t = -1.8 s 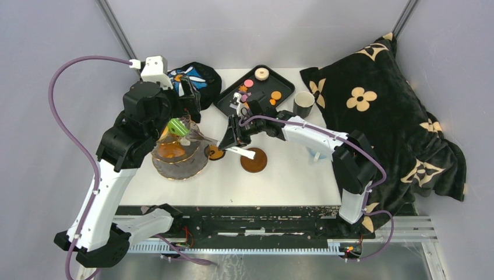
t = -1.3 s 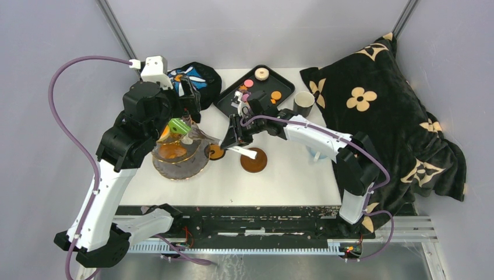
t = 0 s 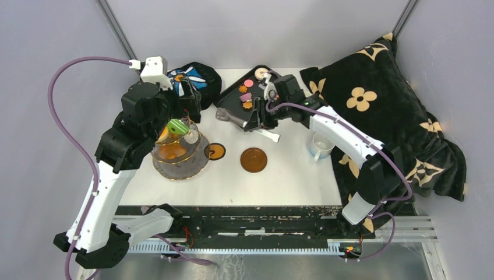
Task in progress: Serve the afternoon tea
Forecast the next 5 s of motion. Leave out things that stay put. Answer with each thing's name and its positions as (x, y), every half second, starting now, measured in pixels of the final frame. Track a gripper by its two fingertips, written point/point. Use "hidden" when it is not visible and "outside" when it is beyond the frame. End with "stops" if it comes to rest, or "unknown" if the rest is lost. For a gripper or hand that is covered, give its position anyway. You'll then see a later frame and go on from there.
metal serving tongs: (248, 125) (269, 115) (271, 114) (266, 115) (262, 116) (255, 120) (247, 125) (238, 133) (230, 137) (222, 141) (214, 144)
orange flower cookie: (247, 105) (247, 105) (247, 105) (247, 105) (248, 104) (241, 109) (233, 116) (223, 125) hidden hidden hidden
left gripper: (198, 118)/(199, 97) (213, 119)/(218, 103) (216, 119)/(222, 104) (216, 119)/(222, 104) (216, 119)/(222, 104) (215, 119)/(220, 104) (213, 119)/(218, 104) (211, 119)/(217, 104) stops
right gripper: (245, 131)/(249, 123) (266, 121)/(270, 113) (267, 119)/(272, 111) (263, 119)/(269, 113) (259, 119)/(265, 114) (253, 124)/(258, 117) (245, 131)/(248, 123) (237, 139)/(238, 130) (228, 144)/(229, 134) (221, 147)/(220, 137) (213, 150)/(211, 140)

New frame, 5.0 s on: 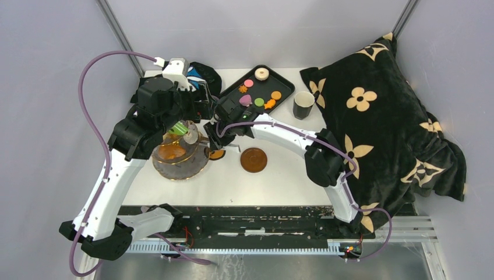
metal serving tongs: (214, 144) (207, 147) (207, 148) (210, 147) (219, 145) (234, 140) (270, 118) (265, 114) (261, 109) (259, 107) (259, 106)
right gripper: (212, 150)/(211, 140) (206, 154)/(205, 143) (205, 154)/(204, 143) (209, 153)/(208, 143) (219, 152)/(220, 142) (234, 147)/(236, 137) (266, 124)/(272, 117) (263, 119)/(268, 112) (259, 114)/(263, 107) stops

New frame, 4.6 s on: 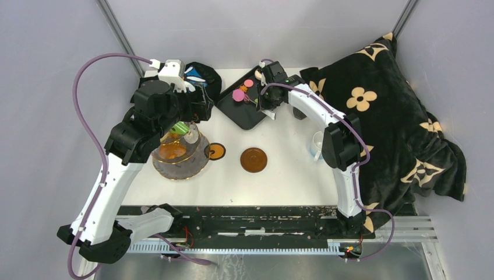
metal serving tongs: (259, 106) (259, 106) (258, 98) (255, 101) (256, 102) (260, 103) (263, 107) (264, 114) (264, 120) (264, 122) (256, 128)
pink cupcake: (239, 95) (239, 95) (239, 95) (237, 94) (238, 94) (241, 92) hidden hidden hidden (247, 108) (235, 116)
right gripper: (258, 111)/(262, 104) (258, 111)/(262, 104) (256, 101)/(260, 96) (252, 105)/(259, 100) (254, 106)/(260, 100) (259, 107)/(264, 102) (262, 112)/(268, 107) (263, 120)/(270, 115) (263, 128)/(271, 122) (262, 130)/(269, 124) (255, 136)/(261, 129)

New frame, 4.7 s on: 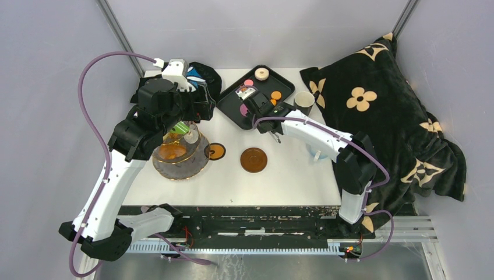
metal serving tongs: (262, 123) (251, 133) (239, 143) (229, 150) (229, 145) (229, 141) (251, 126) (273, 114) (276, 112) (273, 112) (271, 111)
pink cupcake: (245, 110) (226, 122) (209, 136) (200, 148) (199, 146) stops
right gripper: (260, 131)/(268, 125) (250, 139)/(255, 132) (239, 149)/(241, 140) (230, 156)/(231, 146) (228, 152)/(229, 141) (226, 148)/(228, 137) (250, 134)/(254, 125) (270, 121)/(276, 113) (272, 117)/(279, 111) stops

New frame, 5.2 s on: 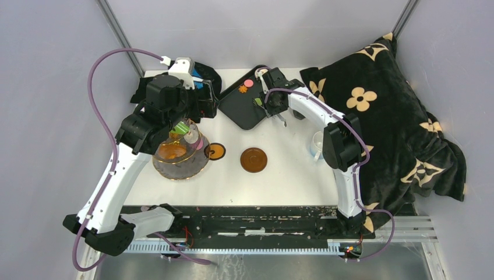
metal serving tongs: (271, 111) (274, 108) (263, 122) (245, 144) (234, 157) (223, 162) (214, 168) (206, 169) (202, 168) (199, 167) (198, 167)
green macaron: (259, 101) (262, 99) (248, 111) (226, 133) (212, 150) (198, 159) (189, 167) (182, 168) (178, 167) (175, 165) (174, 164)
left gripper: (214, 118)/(218, 102) (212, 114)/(216, 99) (202, 117)/(206, 96) (199, 119)/(202, 95) stops
right gripper: (268, 116)/(275, 110) (272, 114)/(277, 107) (261, 128)/(265, 119) (244, 151)/(246, 141) (233, 164)/(233, 153) (222, 170)/(222, 158) (214, 175)/(213, 164) (206, 175)/(205, 165) (202, 175)/(201, 164) (198, 174)/(197, 163) (197, 173)/(196, 162)

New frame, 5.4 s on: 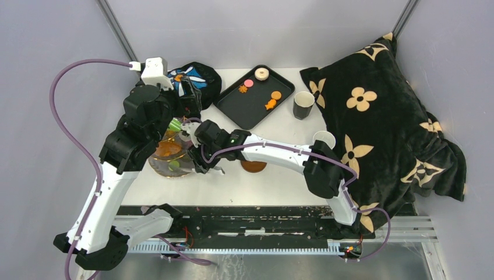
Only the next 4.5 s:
metal serving tongs: (198, 166) (208, 175) (214, 180) (214, 180) (218, 178) (234, 177) (262, 160) (283, 159) stops
right gripper: (198, 172)/(197, 161) (213, 174)/(205, 159) (220, 179)/(209, 161) (219, 183)/(212, 168) (227, 183)/(223, 173) (243, 184)/(241, 173) (268, 170)/(272, 162) (283, 166)/(291, 163) (279, 166)/(290, 164) (277, 168)/(288, 166)

